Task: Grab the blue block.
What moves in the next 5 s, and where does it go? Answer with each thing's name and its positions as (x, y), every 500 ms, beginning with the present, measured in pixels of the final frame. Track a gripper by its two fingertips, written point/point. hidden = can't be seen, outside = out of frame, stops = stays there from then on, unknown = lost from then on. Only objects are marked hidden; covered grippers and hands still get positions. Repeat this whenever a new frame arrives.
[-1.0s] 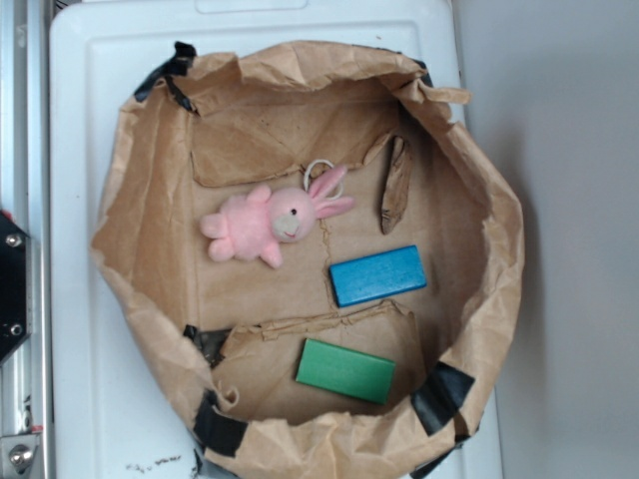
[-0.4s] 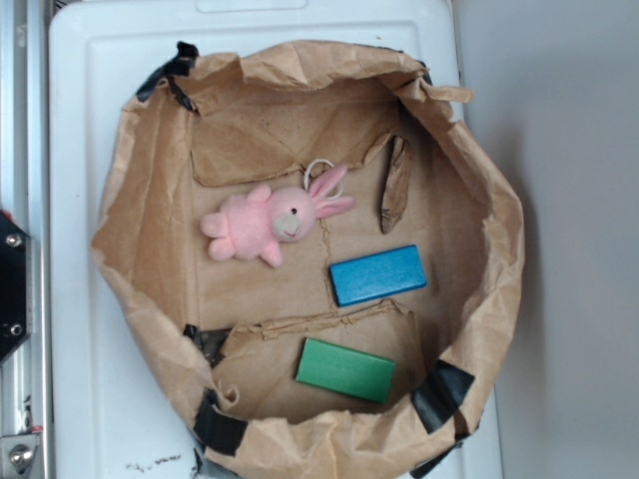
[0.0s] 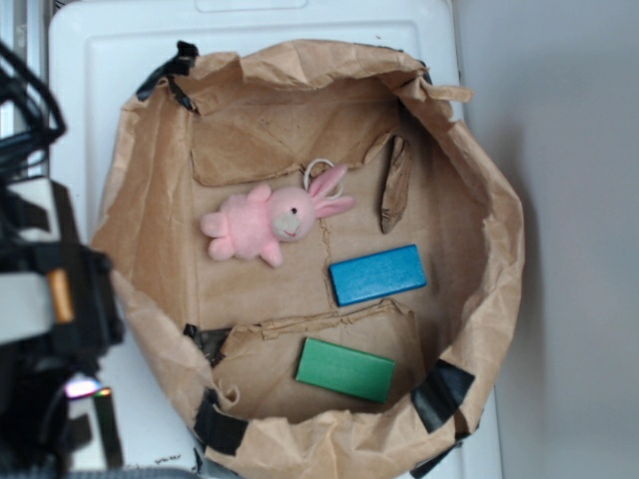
blue block: (377, 274) (377, 274) (377, 274) (377, 274) hidden hidden (377, 274) (329, 251) (319, 246) stops
green block: (345, 370) (345, 370) (345, 370) (345, 370) (345, 370) (345, 370) (345, 367) (350, 359) stops
pink plush bunny: (271, 219) (271, 219) (271, 219) (271, 219) hidden hidden hidden hidden (248, 208) stops
black robot gripper: (85, 385)/(80, 249) (106, 389)/(101, 253) (170, 397)/(165, 259) (329, 355)/(328, 233) (384, 311)/(379, 200) (389, 310)/(385, 200) (411, 304)/(411, 202) (406, 294)/(406, 196) (399, 284)/(399, 160) (380, 270)/(374, 138) (352, 277)/(347, 162)

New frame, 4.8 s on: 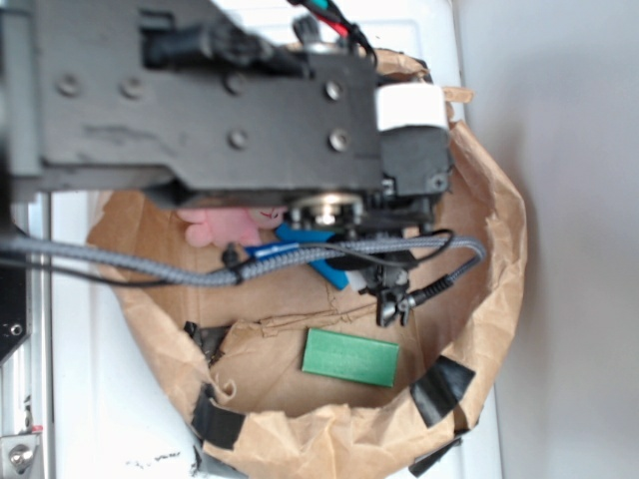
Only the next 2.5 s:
black robot gripper: (365, 271)/(359, 150) (337, 286)/(337, 177) (326, 297)/(351, 188) (312, 294)/(358, 199) (308, 283)/(349, 210) (314, 277)/(344, 225)

